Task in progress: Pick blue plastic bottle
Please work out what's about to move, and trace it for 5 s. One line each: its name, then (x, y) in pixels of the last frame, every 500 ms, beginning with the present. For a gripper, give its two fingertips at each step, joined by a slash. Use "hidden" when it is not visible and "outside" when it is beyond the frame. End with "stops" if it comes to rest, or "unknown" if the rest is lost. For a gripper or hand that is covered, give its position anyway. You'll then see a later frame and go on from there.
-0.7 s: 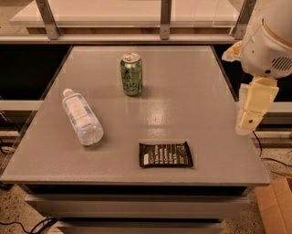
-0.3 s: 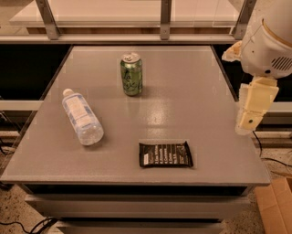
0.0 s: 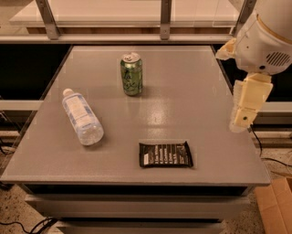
robot gripper: (236, 129)/(218, 56) (207, 131)/(193, 59) (187, 133)/(178, 60) (172, 135)/(169, 61) (156, 136)/(159, 63) (121, 142)/(133, 68) (92, 143)/(125, 73) (69, 142)/(119, 79) (57, 141)/(114, 84) (48, 140)/(110, 88) (44, 142)/(107, 92)

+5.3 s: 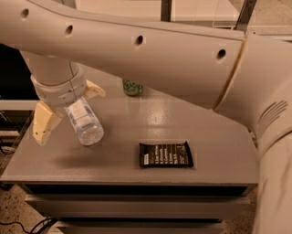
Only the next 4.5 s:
clear plastic bottle with blue label: (82, 117) (79, 119) (69, 122) (68, 120) (67, 116) (64, 107) (62, 101) (60, 97) (57, 95) (55, 94)
robot gripper: (41, 144)/(104, 95) (44, 146)/(98, 102) (59, 142)/(88, 115) (62, 139)/(87, 114) (63, 135)/(86, 110) (62, 125)/(85, 99) (60, 118)/(83, 92) (57, 114)/(81, 87) (56, 112)/(78, 84) (55, 111)/(76, 83)

